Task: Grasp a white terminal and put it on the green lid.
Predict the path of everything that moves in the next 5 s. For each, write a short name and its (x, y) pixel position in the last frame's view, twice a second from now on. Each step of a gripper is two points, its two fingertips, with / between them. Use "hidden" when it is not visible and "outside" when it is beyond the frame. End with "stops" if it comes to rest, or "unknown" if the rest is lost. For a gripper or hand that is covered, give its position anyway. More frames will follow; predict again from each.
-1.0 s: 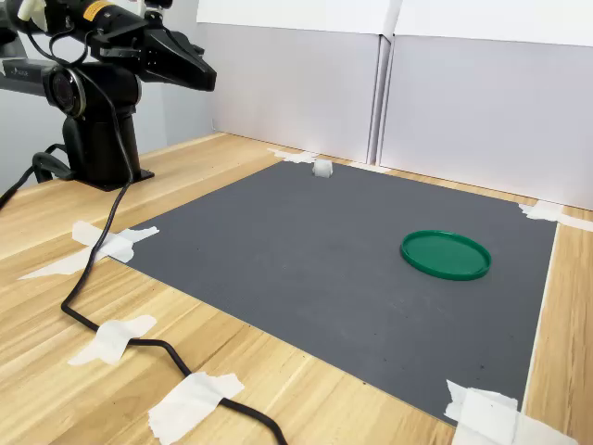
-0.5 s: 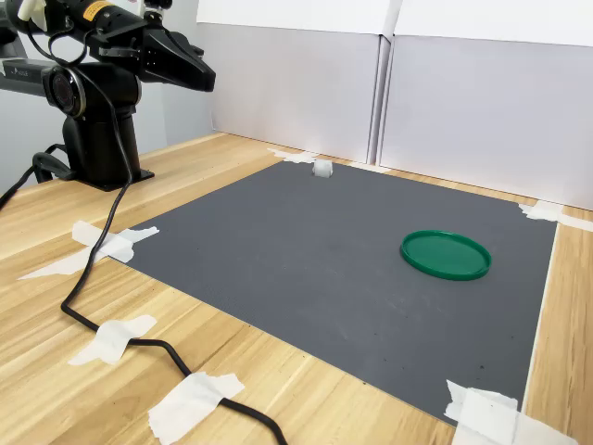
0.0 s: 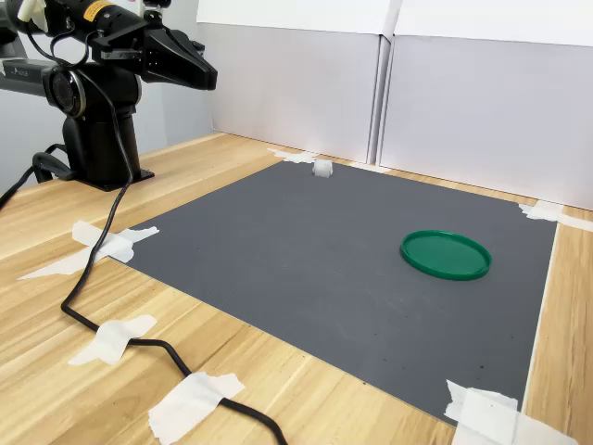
black robot gripper: (211, 82)/(215, 80) (212, 83)/(216, 81) (211, 87)/(216, 84) (207, 71)/(217, 69) (219, 108)/(229, 102) (261, 118)/(276, 104) (299, 138)/(311, 125) (316, 161)/(326, 148) (319, 176)/(328, 162) (321, 176)/(325, 169) (322, 177)/(325, 170)

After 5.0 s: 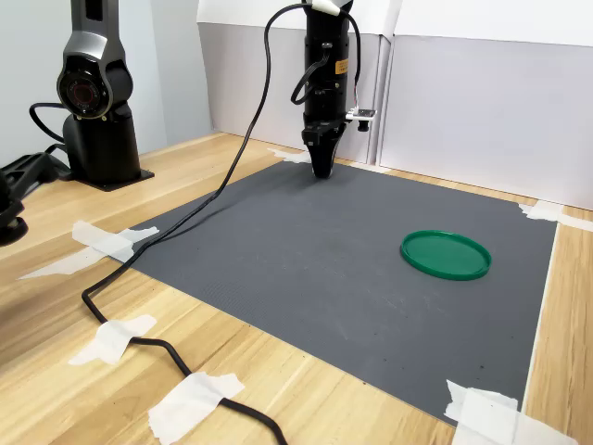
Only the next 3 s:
white terminal block: (322, 169) (384, 165) (418, 202) (435, 223) (440, 236) (442, 241) (442, 241)
black robot gripper: (322, 177)/(325, 170) (384, 174)/(386, 166) (419, 212)/(420, 202) (438, 230)/(439, 218) (446, 235)/(447, 218) (399, 117)/(404, 106) (269, 44)/(275, 40)

